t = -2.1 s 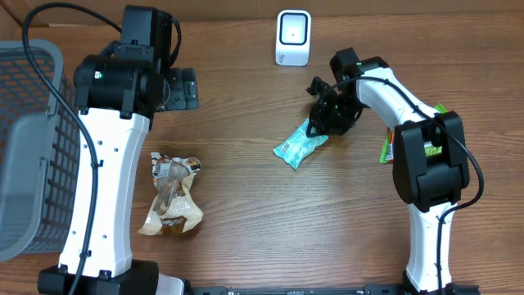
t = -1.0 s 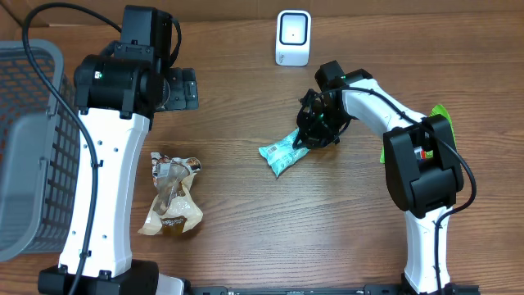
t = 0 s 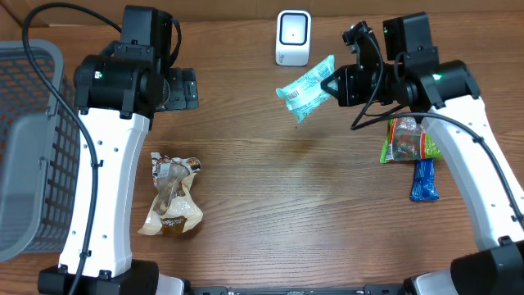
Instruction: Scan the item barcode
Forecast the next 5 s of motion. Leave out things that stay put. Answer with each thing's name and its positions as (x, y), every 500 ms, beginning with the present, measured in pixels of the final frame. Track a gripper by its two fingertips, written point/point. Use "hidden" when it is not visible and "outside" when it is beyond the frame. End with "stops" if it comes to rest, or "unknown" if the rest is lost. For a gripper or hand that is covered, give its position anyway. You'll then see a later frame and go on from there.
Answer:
teal wipes packet: (308, 88) hidden hidden hidden (302, 11) (301, 15) (308, 14) (308, 10) (304, 17) (302, 19) (284, 33)
robot's right gripper: (325, 86)/(326, 85) (327, 62)/(328, 62) (330, 14)/(331, 14) (319, 10)/(319, 9) (308, 13)/(308, 12) (307, 17)/(308, 16) (315, 16)/(315, 15) (314, 6)/(315, 6) (310, 18)/(311, 18) (307, 20)/(307, 19) (305, 36)/(305, 35)

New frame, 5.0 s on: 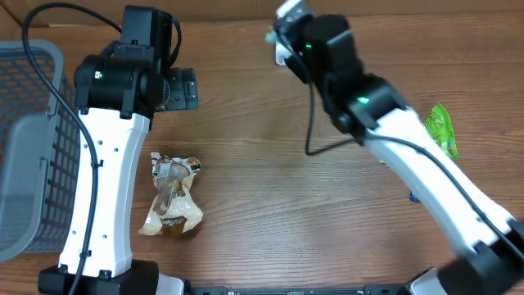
teal wipes packet: (284, 33) (351, 117) (384, 159) (425, 159) (436, 155) (436, 155) (438, 157) stops
green and clear snack bag: (419, 135) (419, 135) (419, 131) (418, 113) (417, 108) (417, 107) (424, 107) (431, 107) stops
blue snack wrapper: (424, 167) (424, 167) (424, 167) (441, 167) (457, 168) (460, 169) (463, 167) stops
robot's right gripper: (305, 36)/(305, 35) (372, 122)/(373, 122) (400, 159)/(400, 159) (443, 159)/(443, 159) (441, 145)/(469, 162) (381, 90)/(405, 99) (379, 125)/(397, 133) (358, 110)/(371, 120) (240, 134)/(263, 137) (191, 174)/(221, 171) (177, 185)/(199, 178)

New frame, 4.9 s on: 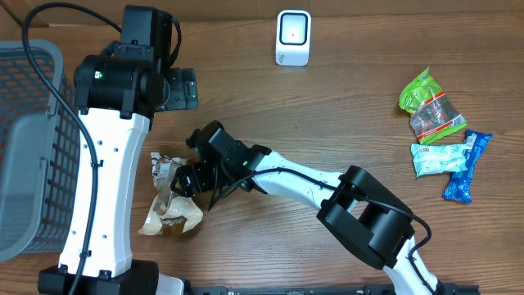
beige and brown snack pouch: (172, 194) (172, 196) (174, 194) (200, 187) (264, 153) (271, 153) (277, 154) (276, 157) (275, 161) (277, 157) (282, 149)
robot's right gripper: (174, 188)/(201, 179) (172, 174)/(192, 165) (175, 169)/(182, 164) (206, 163)/(206, 163) (274, 124)/(274, 124) (280, 128)/(305, 134) (262, 153)/(290, 155) (271, 160)/(280, 161) (277, 154)/(304, 165) (258, 166)/(280, 173) (267, 170)/(271, 171)

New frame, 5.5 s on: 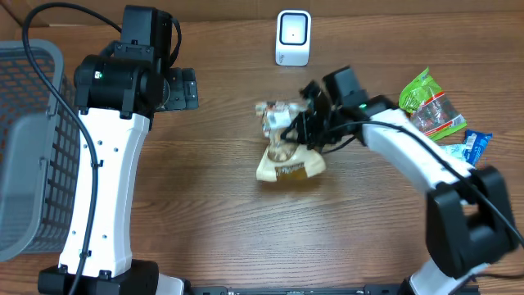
beige and brown snack pouch: (287, 141) (301, 102) (336, 41) (329, 28) (326, 18) (319, 13) (313, 12) (312, 17) (314, 21) (312, 13) (315, 14)
robot's right gripper: (285, 137)/(289, 137) (304, 93)/(308, 92) (340, 33)/(346, 32) (331, 24)/(335, 21) (327, 19)/(331, 17) outside (314, 8)/(316, 5) (312, 9)/(315, 6) (313, 18)/(315, 15) (312, 13)/(315, 10) (317, 10)/(320, 7)

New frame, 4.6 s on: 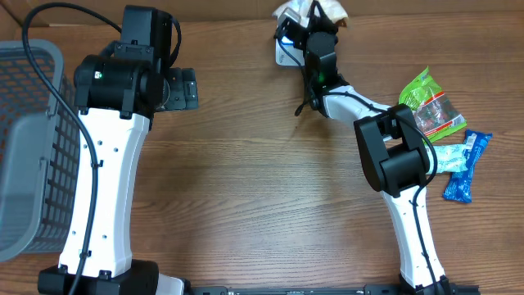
beige and brown snack pouch: (311, 11) (316, 15) (321, 10) (312, 40) (296, 133) (336, 119) (407, 114) (450, 129) stops
robot's right gripper: (314, 6)/(316, 3) (319, 10)/(322, 8) (321, 6)/(324, 4) (303, 18)/(306, 13) (294, 131)/(296, 126) (320, 122)/(325, 120) (444, 101)/(449, 104) (438, 105)/(464, 131) (392, 79)/(434, 83) (411, 146)/(464, 123) (422, 111)/(482, 100)

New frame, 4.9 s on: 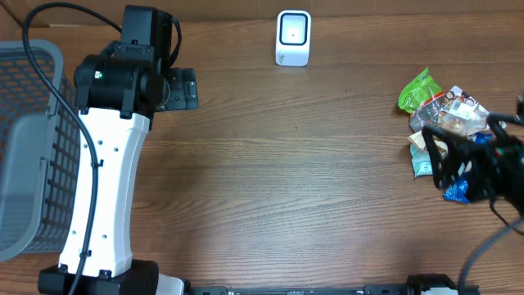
robot's left gripper: (131, 97)/(182, 92) (131, 97)/(182, 92) (131, 97)/(182, 92) (131, 97)/(182, 92) (131, 97)/(182, 92) (131, 97)/(182, 92) (104, 95)/(161, 82) (143, 138)/(193, 141) (151, 167)/(197, 170) (154, 171)/(199, 174) (154, 171)/(199, 174)
robot's right gripper: (424, 125)/(485, 113) (410, 130)/(465, 120) (387, 166)/(432, 158) (383, 170)/(427, 162) stops

